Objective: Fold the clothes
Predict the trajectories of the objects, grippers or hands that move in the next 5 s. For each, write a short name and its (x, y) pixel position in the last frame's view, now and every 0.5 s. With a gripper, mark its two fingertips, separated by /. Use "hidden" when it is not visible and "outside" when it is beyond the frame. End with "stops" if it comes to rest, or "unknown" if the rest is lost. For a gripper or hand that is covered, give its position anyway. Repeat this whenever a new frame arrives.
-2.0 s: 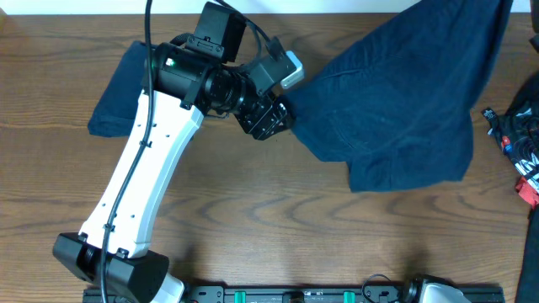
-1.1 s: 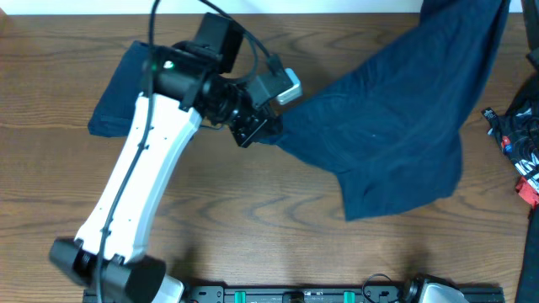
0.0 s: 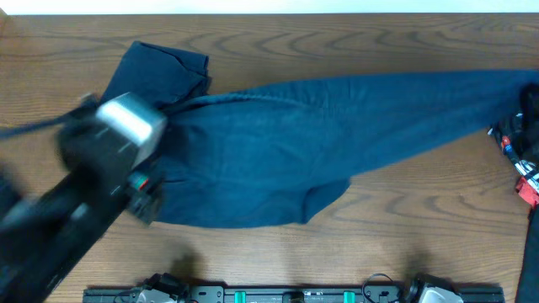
navy blue shorts: (302, 137) (302, 164) (328, 117) (358, 44) (336, 121) (324, 143) (316, 168) (316, 168) (316, 168) (334, 157) (356, 146)
robot's left gripper: (173, 111)/(175, 112) (158, 125)/(159, 126) outside (233, 53)/(234, 54) (247, 143)/(248, 143) (249, 208)/(253, 211) (250, 191)/(261, 199) (254, 117)/(266, 124) (255, 121)/(266, 125) (252, 119)/(260, 121) (237, 115)/(245, 117)
robot's right gripper: (528, 92)/(528, 92) outside outside outside (458, 139)/(458, 139) (462, 167)/(476, 173) (456, 144)/(470, 151) (373, 89)/(389, 90) (344, 87)/(355, 91) (371, 89)/(371, 89) (428, 112)/(440, 123)

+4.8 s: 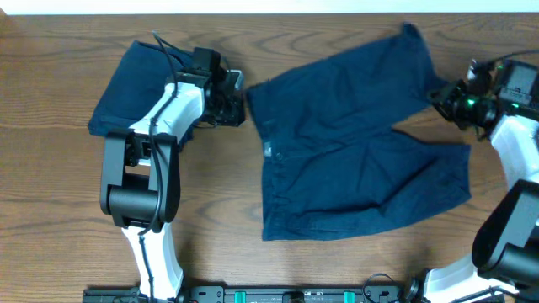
navy blue shorts: (355, 145) (356, 146) (356, 146) (326, 135) (313, 131) stops
robot's left gripper: (238, 116)/(246, 117) (244, 114)/(254, 115) (272, 101)/(281, 104) (236, 103)/(237, 103) (220, 101)/(221, 101) (225, 113)/(226, 113) (244, 152)/(245, 152) (256, 180)/(257, 180) stops
robot's right gripper: (427, 97)/(428, 97) (437, 113)/(449, 123) (422, 94)/(432, 101) (402, 97)/(416, 103) (405, 126)/(425, 135) (395, 141)/(409, 146) (385, 144)/(396, 148) (395, 158)/(395, 158) (470, 148)/(470, 148) (455, 151)/(465, 158) (436, 147)/(453, 155)

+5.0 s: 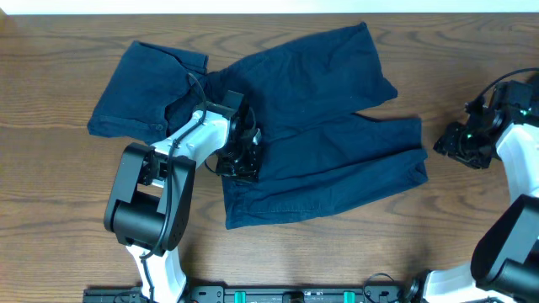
navy blue shorts: (312, 130) (312, 130) (311, 130) (311, 130) (312, 131) (312, 137) (312, 139) (312, 140) stops
robot's left gripper: (255, 180)/(259, 180) (255, 180)/(259, 180) (255, 180)/(259, 180) (255, 180)/(259, 180) (254, 180)/(259, 180) (249, 185)/(259, 185) (235, 187)/(256, 188) (230, 196)/(253, 197) (221, 220)/(245, 221) (231, 224)/(232, 224) (224, 225)/(228, 225)
robot's right gripper: (436, 147)/(453, 155) (411, 170)/(423, 176) (402, 156)/(413, 160) (395, 170)/(396, 170) (433, 199)/(433, 199) (443, 200)/(462, 214) (419, 165)/(435, 176) (416, 161)/(416, 161) (432, 167)/(441, 178) (415, 212)/(422, 222) (444, 214)/(446, 216)

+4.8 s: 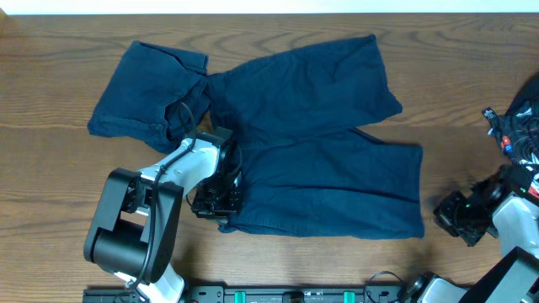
robot's left gripper: (228, 225)/(229, 225) (220, 225)/(227, 226) (214, 225)/(233, 227) (217, 223)/(237, 225) (228, 224)/(229, 224) (221, 227)/(230, 228) (207, 180)/(229, 180) (203, 179)/(226, 178) (215, 195)/(236, 194) (231, 222)/(235, 222) (230, 221)/(232, 221)
robot's right gripper: (442, 221)/(442, 221) (403, 196)/(403, 196) (405, 177)/(405, 177) (390, 169)/(390, 169) (395, 150)/(395, 150) (401, 149)/(402, 150) (384, 206)/(384, 206) (386, 232)/(386, 232) (399, 172)/(399, 172) (387, 160)/(387, 160) (389, 128)/(389, 128)

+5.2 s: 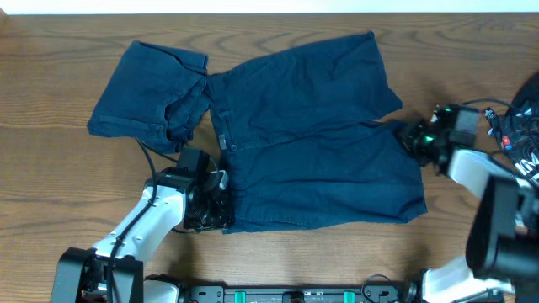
navy blue shorts: (312, 137) (312, 137) (312, 137) (312, 137) (312, 135) (312, 135) (314, 136) (315, 137) (343, 148) (353, 154) (354, 154)
robot's left gripper: (225, 221)/(236, 221) (224, 224)/(243, 223) (222, 227)/(244, 225) (222, 234)/(247, 227) (223, 234)/(248, 225) (227, 233)/(246, 225) (238, 228)/(239, 227) (234, 239)/(235, 238) (228, 243)/(229, 243) (251, 200)/(252, 200) (297, 202)/(298, 202)
robot's right gripper: (397, 133)/(398, 134) (402, 185)/(412, 195) (394, 221)/(409, 237) (386, 219)/(386, 219) (394, 197)/(394, 197) (396, 193)/(396, 193) (396, 192)/(396, 192) (410, 184)/(410, 184) (461, 174)/(461, 174) (470, 171)/(470, 171) (470, 171)/(470, 171)

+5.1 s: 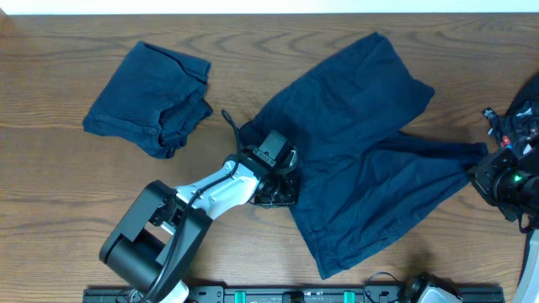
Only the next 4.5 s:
navy blue shorts: (354, 154) (352, 134) (357, 139) (357, 139) (357, 139) (356, 137) (347, 149) (350, 150) (356, 139) (345, 135)
robot's left gripper: (298, 201)/(299, 201) (265, 149)/(266, 149) (277, 186)/(283, 184) (305, 234)/(318, 232) (304, 247)/(329, 242) (319, 248)/(321, 248) (286, 231)/(287, 231) (267, 239)/(268, 239) (261, 177)/(262, 177) (243, 140)/(245, 140)
robot's right gripper: (471, 171)/(471, 171) (470, 165)/(470, 165) (469, 164)/(469, 164) (469, 164)/(469, 164) (470, 163)/(470, 163) (470, 162)/(470, 162) (469, 164)/(469, 164) (468, 171)/(468, 171) (439, 86)/(439, 86) (402, 71)/(402, 71)

